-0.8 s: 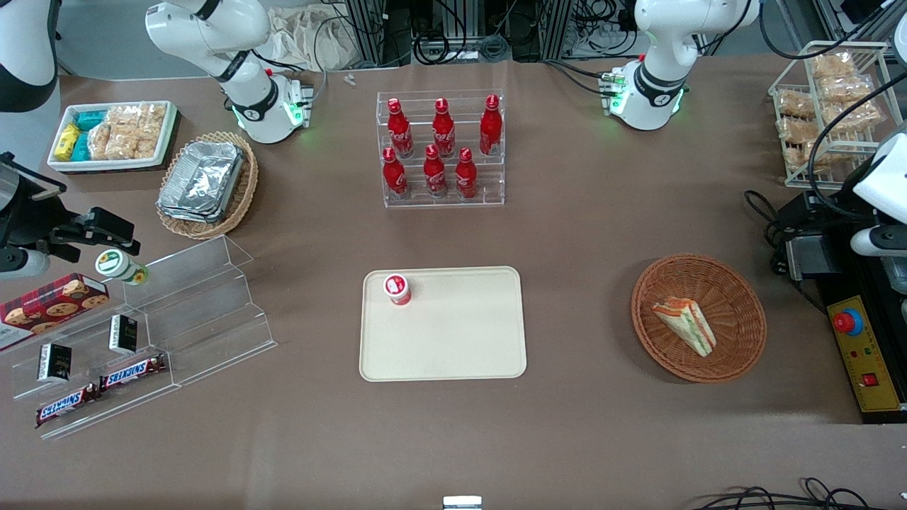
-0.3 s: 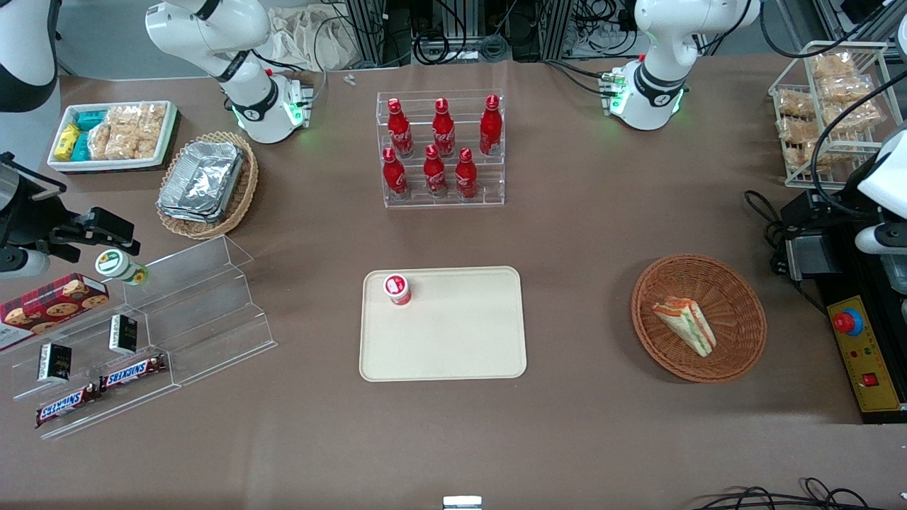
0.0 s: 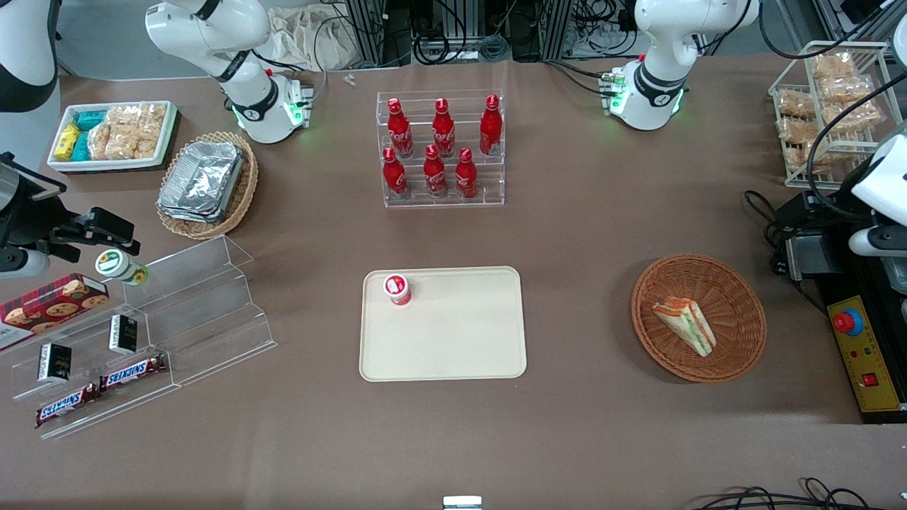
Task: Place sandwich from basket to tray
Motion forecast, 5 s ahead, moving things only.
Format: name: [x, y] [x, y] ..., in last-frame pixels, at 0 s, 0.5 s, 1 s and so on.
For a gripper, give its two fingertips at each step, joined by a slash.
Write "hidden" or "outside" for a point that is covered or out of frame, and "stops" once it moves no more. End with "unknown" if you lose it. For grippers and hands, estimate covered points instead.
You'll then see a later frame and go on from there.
wrapped triangular sandwich: [686, 324] [686, 324] [686, 324] [686, 324] [686, 324] [686, 324] [687, 323] [710, 286] [683, 260] hidden hidden
gripper: [782, 236]/[846, 237] [738, 263]/[793, 263] [719, 288]/[767, 283] [698, 318]/[736, 302] [687, 335]/[715, 310] [677, 337]/[702, 312] [683, 331]/[694, 320] [710, 294]/[720, 286] [689, 260]/[697, 255] [599, 254]/[608, 252] [528, 269]/[536, 268]

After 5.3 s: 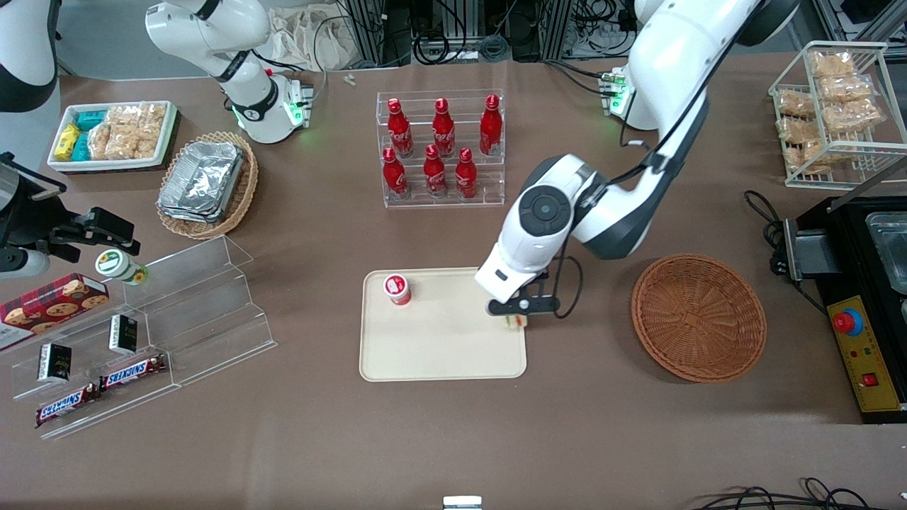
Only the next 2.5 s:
wrapped triangular sandwich: [512, 299] [504, 306] [497, 313] stops
gripper: [501, 291]/[509, 290] [491, 307]/[498, 307] [488, 310]/[503, 310] [506, 291]/[547, 289] [578, 270]/[627, 272] [675, 255]/[731, 260]

